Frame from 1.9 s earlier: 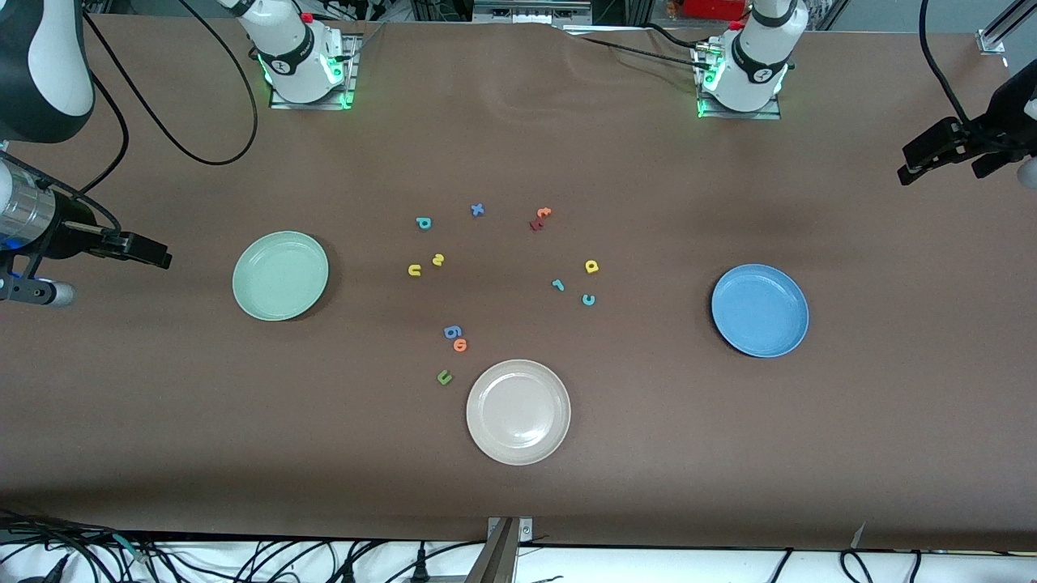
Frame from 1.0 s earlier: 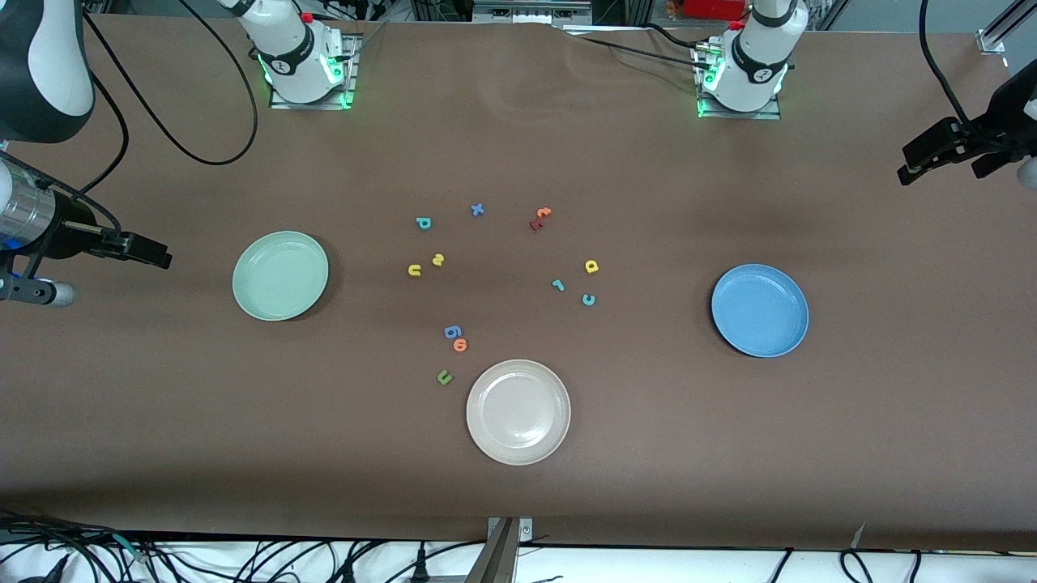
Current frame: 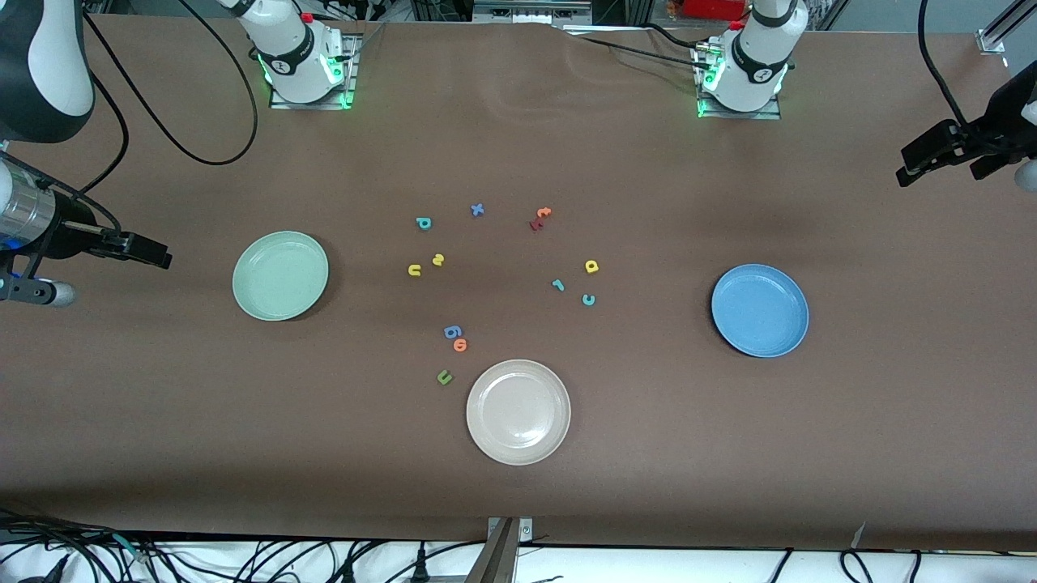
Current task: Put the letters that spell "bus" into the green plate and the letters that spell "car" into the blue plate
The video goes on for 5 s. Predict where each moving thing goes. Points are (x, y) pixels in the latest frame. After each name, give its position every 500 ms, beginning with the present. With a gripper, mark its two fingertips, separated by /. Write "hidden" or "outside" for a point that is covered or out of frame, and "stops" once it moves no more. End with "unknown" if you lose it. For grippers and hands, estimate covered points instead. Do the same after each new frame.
robot's left gripper: (899, 181)/(969, 173) (899, 181)/(969, 173) (899, 181)/(969, 173) (899, 181)/(969, 173) (899, 181)/(969, 173) (895, 180)/(965, 174) (891, 182)/(961, 175) (843, 220)/(905, 215) (742, 254)/(794, 255) (623, 271)/(671, 270) (584, 256)/(627, 254)
robot's right gripper: (110, 253)/(167, 263) (110, 253)/(167, 263) (110, 253)/(167, 263) (110, 253)/(167, 263) (123, 253)/(180, 262) (202, 253)/(257, 266) (299, 270)/(350, 279) (360, 272)/(404, 274) (387, 275)/(426, 275) (399, 271)/(427, 271) (403, 271)/(426, 272)

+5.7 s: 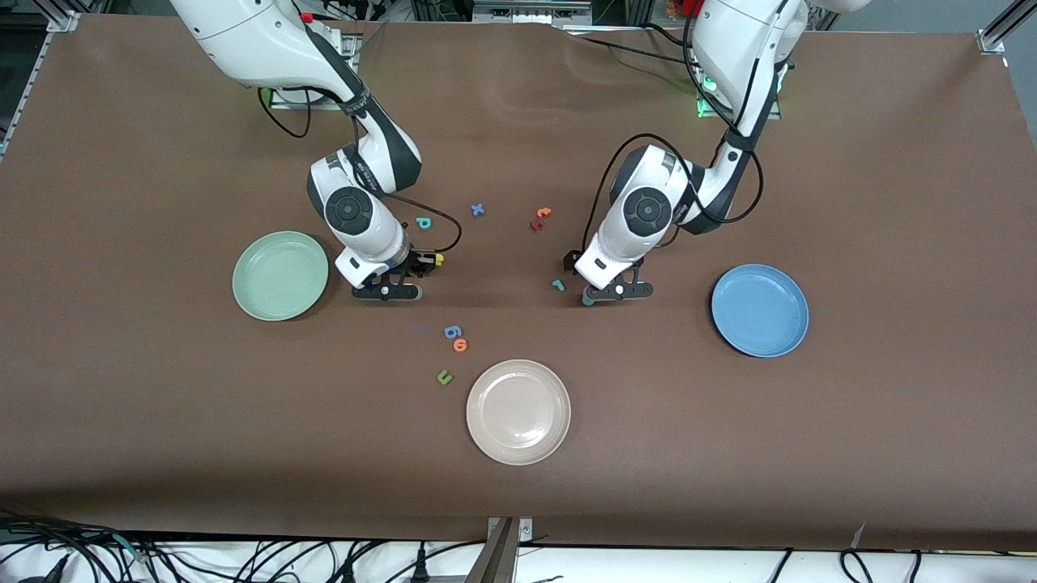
robot's left gripper: (577, 268)/(616, 266) (572, 264)/(610, 262) (579, 265)/(605, 263) (584, 265)/(601, 264) (587, 265)/(599, 264) (602, 262)/(615, 261) (666, 284)/(680, 284) (743, 299)/(757, 301) (749, 298)/(769, 302) (728, 299)/(772, 308) (633, 293)/(678, 295)
robot's right gripper: (409, 273)/(420, 273) (382, 272)/(394, 273) (285, 277)/(298, 277) (246, 274)/(258, 273) (249, 276)/(261, 275) (246, 277)/(265, 275) (251, 271)/(293, 269) (339, 253)/(381, 264) (408, 250)/(443, 271) (425, 252)/(454, 270) (428, 252)/(448, 264)

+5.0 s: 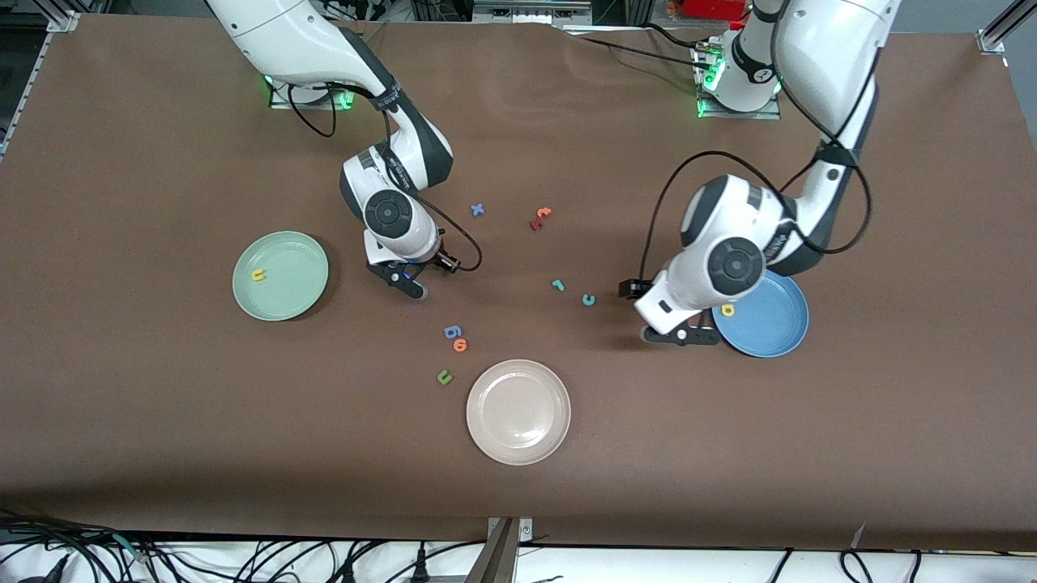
robot's left gripper: (632, 293)/(677, 295) (581, 298)/(623, 299) (577, 300)/(616, 301) (574, 296)/(606, 296) (577, 296)/(602, 296) (582, 298)/(599, 297) (584, 298)/(595, 298) (634, 309)/(647, 309) (711, 295)/(724, 298) (750, 289)/(762, 293) (767, 281)/(781, 286)
robot's right gripper: (428, 252)/(448, 264) (428, 253)/(446, 264) (434, 257)/(441, 262) (418, 250)/(426, 255) (337, 258)/(346, 261) (281, 270)/(291, 271) (275, 274)/(287, 276) (261, 271)/(302, 277) (317, 243)/(359, 257) (383, 219)/(420, 238) (397, 215)/(431, 234)

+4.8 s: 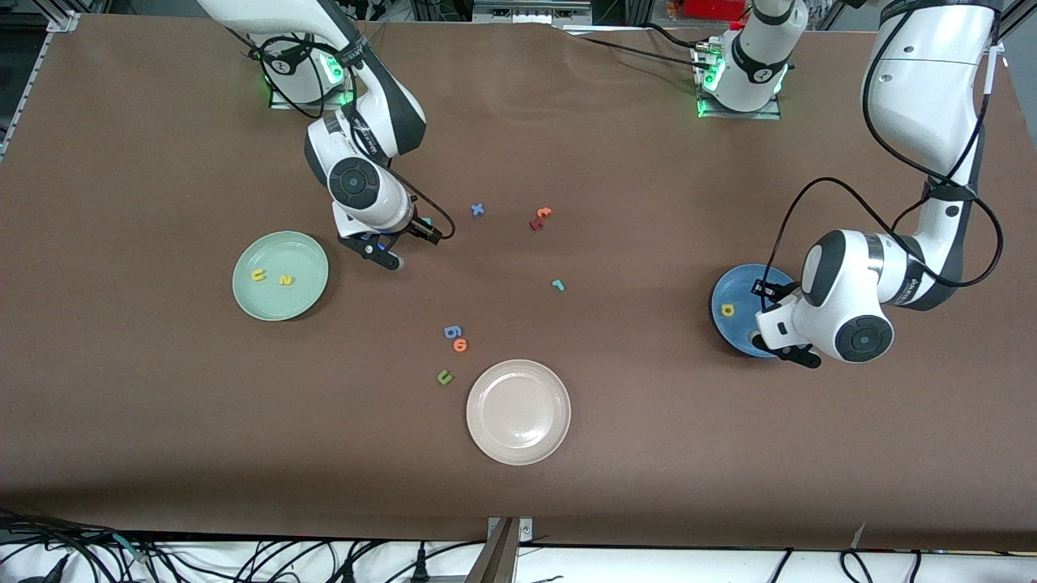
robot's left gripper: (767, 285)/(780, 289) (764, 277)/(792, 289) (728, 285)/(767, 301) (630, 296)/(674, 302) (568, 299)/(611, 295) (554, 299)/(590, 293) (544, 288)/(574, 283) (549, 288)/(571, 285) (543, 282)/(563, 278) stops
robot's right gripper: (395, 216)/(430, 235) (403, 213)/(435, 231) (410, 215)/(440, 232) (416, 217)/(436, 228) (420, 217)/(437, 227) (423, 218)/(436, 225) (422, 217)/(435, 224) (403, 215)/(418, 223) (338, 242)/(355, 248) (289, 253)/(306, 258) (282, 251)/(298, 255)

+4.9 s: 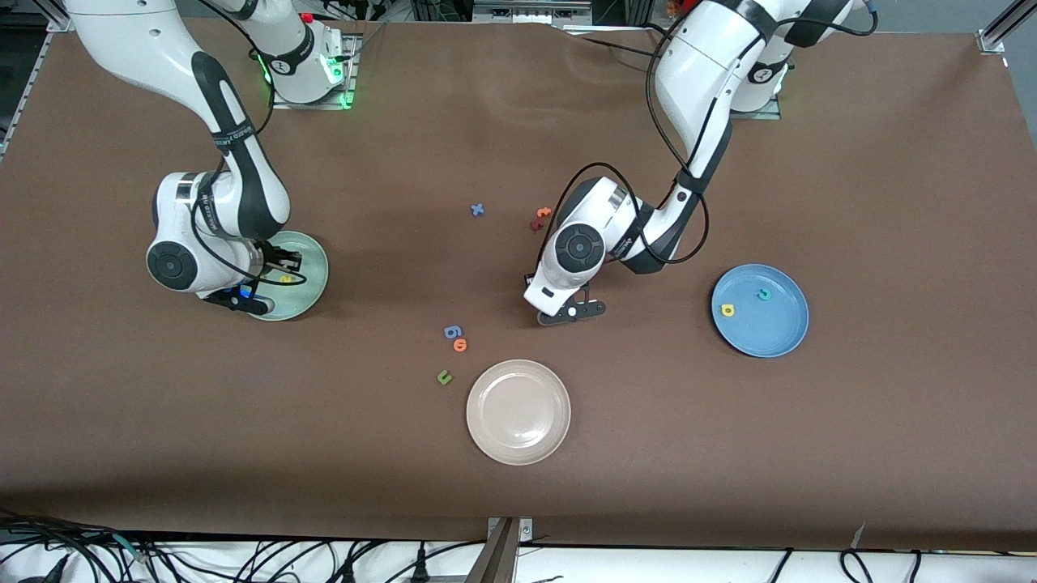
robot's left gripper: (550, 281)/(559, 280) (554, 281)/(562, 280) (609, 287)/(618, 286) (706, 293)/(715, 294) (750, 293)/(759, 295) (753, 293)/(787, 303) (789, 283)/(839, 295) (837, 249)/(895, 258) (869, 250)/(935, 259) (883, 237)/(951, 243) (866, 226)/(934, 228)
robot's right gripper: (280, 251)/(296, 256) (273, 249)/(305, 257) (242, 244)/(286, 256) (171, 233)/(222, 247) (119, 223)/(174, 239) (119, 234)/(176, 242) (116, 243)/(174, 245) (110, 239)/(169, 241) stops

